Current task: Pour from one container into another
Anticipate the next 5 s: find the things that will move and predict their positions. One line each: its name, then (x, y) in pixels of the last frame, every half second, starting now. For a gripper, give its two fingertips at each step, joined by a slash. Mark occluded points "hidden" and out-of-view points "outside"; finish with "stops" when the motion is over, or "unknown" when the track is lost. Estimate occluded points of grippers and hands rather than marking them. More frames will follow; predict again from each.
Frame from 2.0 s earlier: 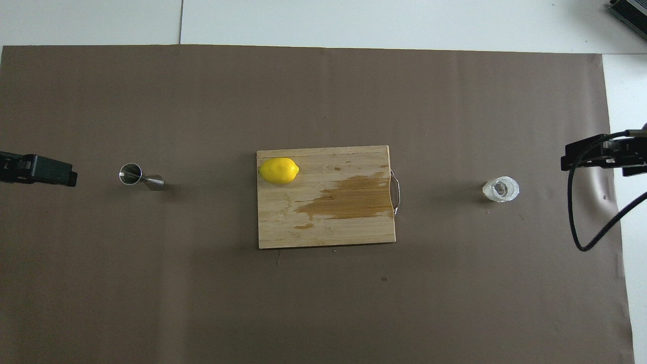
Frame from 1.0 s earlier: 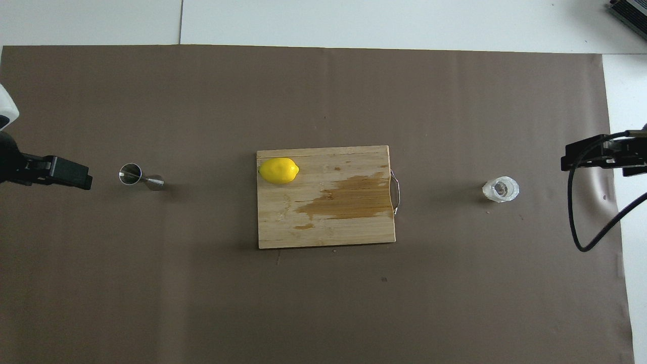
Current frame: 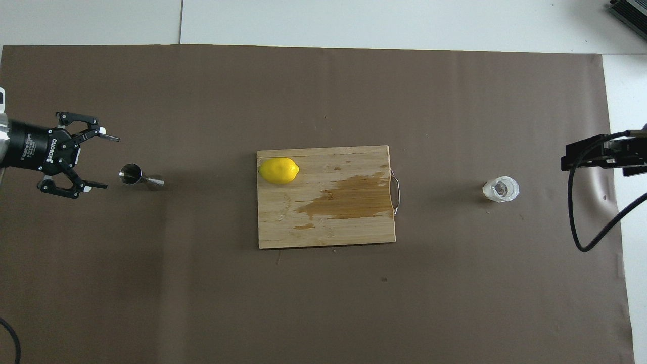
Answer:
steel jigger: (141, 178) (141, 178) (141, 178) (141, 178) (141, 178) (141, 178) (141, 178) (143, 179) (152, 167) (209, 149) (278, 145)
robot's left gripper: (115, 140)/(105, 183) (113, 154)/(126, 190) (112, 166)/(129, 196) (118, 162)/(136, 192) (123, 162)/(140, 194) (124, 161)/(141, 193) (127, 163)/(142, 190) (133, 167)/(142, 184) (142, 157)/(150, 174) (203, 134)/(212, 153) (273, 131)/(286, 148)

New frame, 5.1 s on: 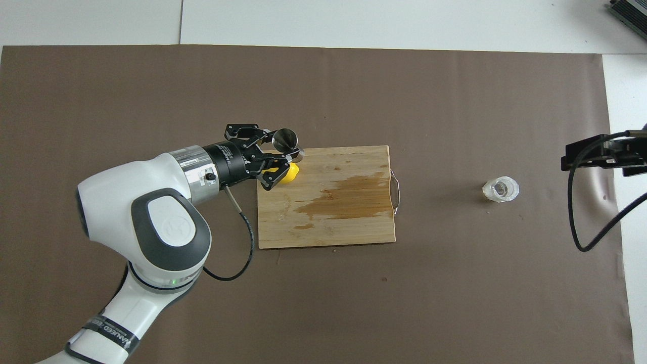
steel jigger: (288, 145) (346, 181) (363, 188) (366, 191) (368, 194) stops
robot's left gripper: (283, 132)/(297, 149) (341, 170)/(357, 186) (359, 179)/(374, 194) (360, 180)/(375, 194) (365, 185)/(379, 200) (359, 182)/(381, 205) (355, 167)/(385, 199) (320, 131)/(352, 165) (286, 94)/(309, 137) (257, 87)/(259, 135) (243, 111)/(210, 138)

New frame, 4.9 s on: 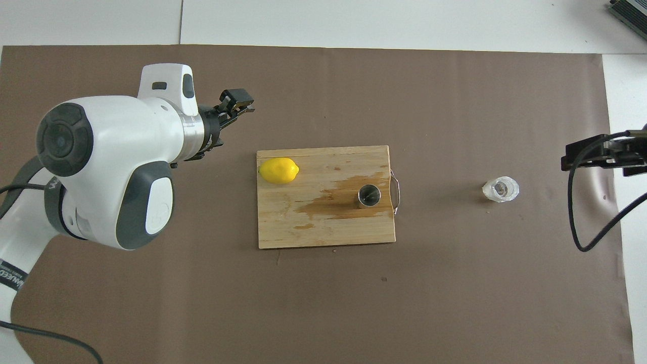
robot's left gripper: (248, 107)/(219, 138) (205, 143)/(160, 149) (134, 163)/(84, 168) (88, 172)/(32, 182) (107, 179)/(51, 186) (97, 178)/(41, 187) (90, 177)/(32, 186) stops
robot's right gripper: (625, 169)/(566, 164) (625, 169)/(566, 164) (625, 169)/(566, 164) (625, 169)/(566, 164) (625, 169)/(566, 164) (625, 169)/(566, 164) (625, 169)/(566, 164) (625, 169)/(566, 164) (606, 172)/(553, 182) (584, 162)/(548, 196) (555, 163)/(547, 205)

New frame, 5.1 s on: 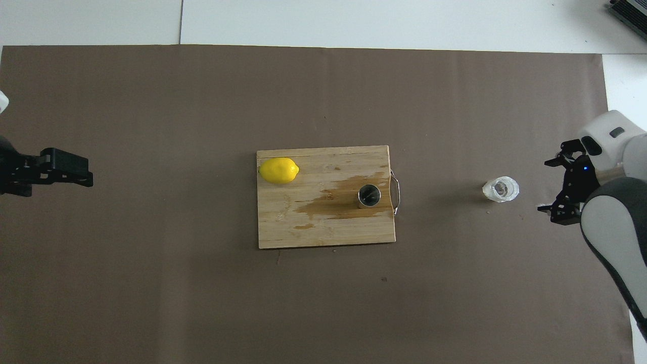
small clear glass: (500, 189) (500, 189) (500, 189) (500, 189) (500, 189) (497, 186) (489, 176) (479, 172) (461, 166) (445, 165) (442, 166)
robot's right gripper: (548, 165)/(543, 207) (522, 168)/(526, 206) (518, 170)/(524, 206) (508, 171)/(512, 206) (494, 173)/(499, 205) (491, 178)/(494, 196) (480, 166)/(482, 185) (476, 163)/(478, 183) (455, 154)/(460, 175) (440, 151)/(447, 172) (439, 155)/(446, 176)

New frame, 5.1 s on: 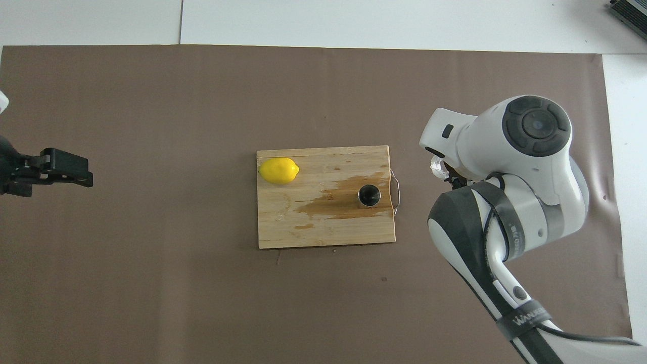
small clear glass: (443, 167) (448, 168) hidden (411, 174) (392, 183) (391, 186) (392, 187) stops
robot's right gripper: (440, 155)/(448, 176) (446, 157)/(454, 178) (424, 161)/(432, 182) (399, 167)/(409, 186) (381, 176)/(392, 194) (381, 178)/(393, 196) (382, 179)/(395, 197) (385, 179)/(398, 196) stops

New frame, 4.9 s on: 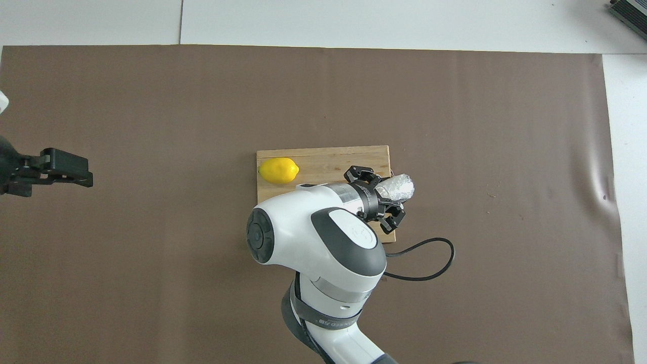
small clear glass: (396, 189) (396, 188) (399, 187) (402, 186) hidden hidden (477, 177) (495, 193) (494, 203) (489, 210) (490, 210)
robot's right gripper: (388, 181)/(402, 198) (389, 180)/(402, 198) (390, 178)/(400, 198) (391, 177)/(399, 198) (412, 170)/(417, 192) (435, 169)/(437, 191) (475, 170)/(480, 191) (489, 185)/(495, 205) (485, 194)/(492, 212) (481, 201)/(487, 218) (486, 192)/(498, 226)

